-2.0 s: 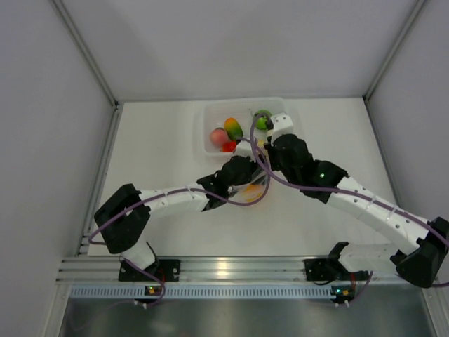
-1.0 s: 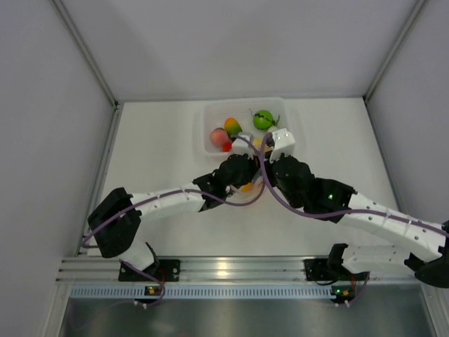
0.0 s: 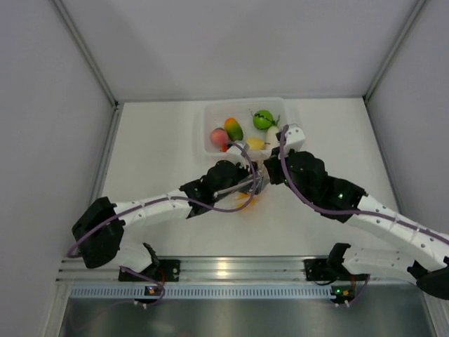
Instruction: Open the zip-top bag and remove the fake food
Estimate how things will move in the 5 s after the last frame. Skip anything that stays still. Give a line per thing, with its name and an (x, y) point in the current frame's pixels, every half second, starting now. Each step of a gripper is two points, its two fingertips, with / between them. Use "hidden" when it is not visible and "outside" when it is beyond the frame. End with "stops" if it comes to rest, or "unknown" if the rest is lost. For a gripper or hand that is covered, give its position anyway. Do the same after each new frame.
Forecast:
clear zip-top bag: (246, 184) (243, 194) (243, 193) (252, 195) (251, 209) (249, 194) (243, 181) (242, 205) (243, 206) (240, 199) (235, 187)
round orange fake fruit: (259, 167) (257, 179) (261, 180) (273, 190) (273, 200) (267, 179) (260, 162) (263, 194) (264, 195) (261, 188) (253, 175)
elongated yellow-orange fake food: (246, 201) (241, 212) (245, 211) (256, 215) (259, 228) (252, 210) (246, 199) (246, 221) (249, 220) (245, 214) (234, 204)
robot's left gripper: (254, 176)/(267, 179) (249, 185)/(260, 193) (251, 181)/(261, 192) (269, 198)/(271, 213) (267, 200)/(269, 216) (257, 176)/(267, 190) (253, 166)/(266, 176) (254, 194)/(260, 209) (259, 192)/(261, 209) (252, 183)/(257, 199) (236, 169)/(247, 182)
robot's right gripper: (267, 159)/(267, 159) (260, 164)/(260, 164) (257, 161)/(257, 161) (257, 153)/(257, 153) (257, 156)/(257, 156) (261, 158)/(261, 158) (267, 154)/(267, 154) (258, 169)/(258, 169) (252, 163)/(252, 163) (250, 165)/(250, 165) (255, 158)/(255, 158)

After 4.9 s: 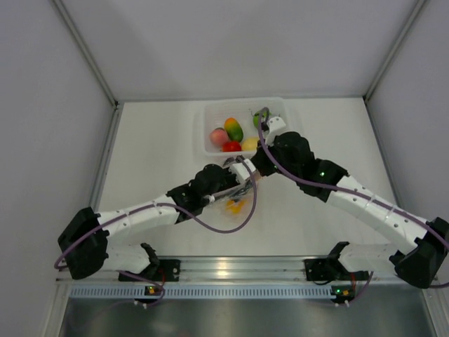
clear zip-top bag: (235, 188) (232, 178) (230, 178) (232, 172) (237, 168) (239, 169) (237, 168) (240, 171) (236, 171) (233, 171) (233, 172)
round orange fake fruit: (253, 175) hidden (241, 157) (240, 150) (243, 147) (245, 147) (242, 146) (245, 150) (241, 149) (237, 150) (239, 152)
elongated yellow-orange fake food: (236, 206) (225, 192) (226, 195) (235, 191) (246, 189) (247, 186) (246, 182) hidden (243, 185) hidden hidden
robot's left gripper: (240, 171)/(250, 184) (232, 164)/(245, 172) (230, 166)/(244, 170) (234, 157)/(248, 159) (238, 155)/(252, 155) (246, 156)/(260, 154) (239, 155)/(254, 152) (244, 159)/(258, 156) (239, 159)/(254, 155) (235, 160)/(249, 157) (236, 162)/(250, 159)
robot's right gripper: (254, 158)/(254, 158) (258, 159)/(258, 159) (252, 163)/(252, 163) (252, 164)/(259, 162) (252, 173)/(261, 170) (239, 187)/(246, 187) (236, 189)/(240, 190) (243, 183)/(248, 184) (239, 190)/(240, 190) (237, 195)/(237, 195) (237, 210)/(237, 210)

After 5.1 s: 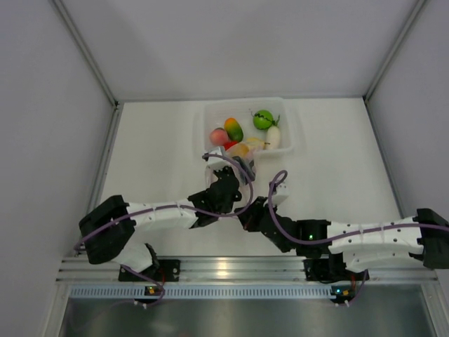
clear zip-top bag: (233, 172) (234, 173) (241, 174) (242, 171) (241, 171) (239, 169) (245, 168) (253, 161) (256, 161) (256, 166) (255, 170)
round orange fake fruit: (239, 152) (241, 152) (249, 154) (250, 151) (249, 151) (247, 152) (249, 157) (255, 165) (258, 174) (257, 184) (255, 190)
elongated yellow-orange fake food: hidden hidden hidden hidden hidden (251, 180) (259, 175) (268, 160) hidden hidden hidden
robot's left gripper: (237, 163)/(251, 159) (239, 164)/(252, 160) (245, 166)/(259, 164) (247, 163)/(260, 160) (246, 163)/(260, 161) (241, 159)/(253, 157) (249, 169)/(260, 169) (252, 179)/(264, 183) (256, 186)/(267, 191) (253, 190)/(264, 196) (250, 194)/(261, 201)
robot's right gripper: (237, 209)/(237, 209) (233, 207)/(233, 207) (230, 211)/(233, 210) (226, 214)/(234, 211) (226, 212)/(226, 212) (229, 197)/(229, 197) (242, 190)/(242, 190) (271, 173)/(271, 173) (265, 178)/(265, 178) stops

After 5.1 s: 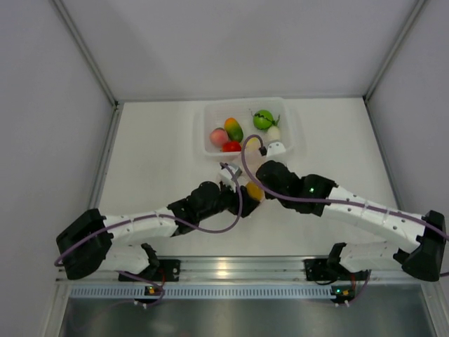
clear zip-top bag: (255, 171) (248, 168) (242, 172) (236, 177) (235, 173) (237, 173) (238, 173) (243, 171) (245, 169) (246, 163) (256, 176)
round orange fake fruit: (254, 191) (244, 184) (238, 184) (231, 185) (229, 183) (232, 184) (234, 185) (238, 183) (246, 181) (245, 177) (241, 147)
elongated yellow-orange fake food: hidden (255, 166) (255, 168) hidden (235, 172) (242, 173) (248, 173) (258, 169) (260, 165) (249, 168) (258, 180)
robot's left gripper: (249, 195)/(260, 202) (240, 190)/(252, 193) (242, 194)/(252, 192) (226, 190)/(234, 183) (229, 185)/(235, 175) (237, 189)/(242, 178) (236, 187)/(240, 176) (241, 187)/(247, 178) (249, 195)/(256, 192) (245, 187)/(253, 190) (247, 161)/(256, 162)
robot's right gripper: (268, 182)/(268, 182) (266, 181)/(266, 181) (265, 176)/(266, 176) (251, 187)/(251, 187) (251, 190)/(251, 190) (257, 186)/(257, 186) (252, 186)/(252, 186) (257, 178)/(257, 178) (263, 171)/(263, 171) (259, 177)/(259, 177) (268, 190)/(268, 190)

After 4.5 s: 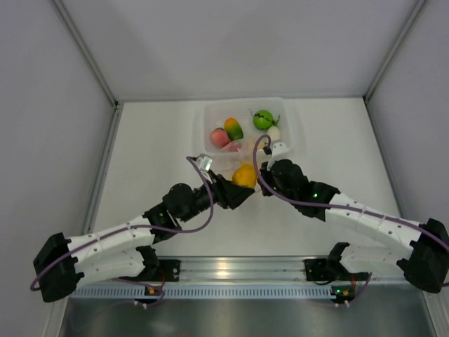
clear zip-top bag: (246, 163) (257, 177) (268, 191) (282, 187) (286, 188) (280, 188) (269, 187) (261, 186) (259, 186) (267, 182) (272, 182)
round orange fake fruit: (245, 177) (241, 145) (237, 113) (240, 106) (247, 115) (252, 131) stops
elongated yellow-orange fake food: (248, 168) (259, 180) (270, 192) (282, 188) (286, 189) (283, 188) (279, 187) (272, 191) (274, 195) (286, 196) (292, 196)
robot's left gripper: (244, 185)/(253, 189) (246, 160)/(255, 160) (234, 127)/(248, 124) (232, 118)/(246, 116) (233, 117)/(254, 118) (231, 117)/(253, 116) (232, 128)/(251, 129) (269, 179)/(274, 182) (258, 183)/(258, 183) (241, 182)/(241, 182) (233, 177)/(233, 177)
robot's right gripper: (259, 178)/(259, 178) (269, 190)/(269, 190) (288, 184)/(288, 184) (303, 180)/(303, 180) (307, 182)/(307, 182) (300, 181)/(300, 181) (284, 176)/(284, 176) (271, 171)/(271, 171) (266, 177)/(266, 177) (281, 177)/(281, 177) (293, 174)/(293, 174)

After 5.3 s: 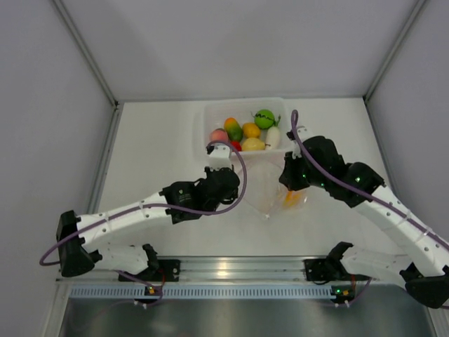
clear zip-top bag: (271, 185) (256, 195) (247, 194) (248, 188) (250, 185) (254, 183) (261, 183) (270, 188) (277, 191) (282, 189) (276, 187)
elongated yellow-orange fake food: (292, 198) (259, 198) (246, 201) hidden hidden (257, 187) (260, 184) (275, 179) (286, 177) (292, 176) (276, 176)
robot's left gripper: (233, 180)/(233, 180) (255, 184)/(255, 184) (251, 184)/(251, 184) (251, 184)/(251, 184) (240, 183)/(241, 183) (237, 186)/(241, 186) (246, 187)/(253, 189) (253, 183)/(265, 189) (265, 182)/(278, 193) (275, 181)/(283, 189) (264, 190)/(264, 190)
robot's right gripper: (280, 179)/(280, 179) (258, 186)/(258, 186) (252, 182)/(252, 182) (260, 182)/(260, 182) (270, 181)/(270, 181) (273, 186)/(273, 186) (275, 196)/(275, 196) (277, 205)/(277, 205) (278, 211)/(278, 211) (279, 211)/(279, 211) (281, 204)/(281, 204)

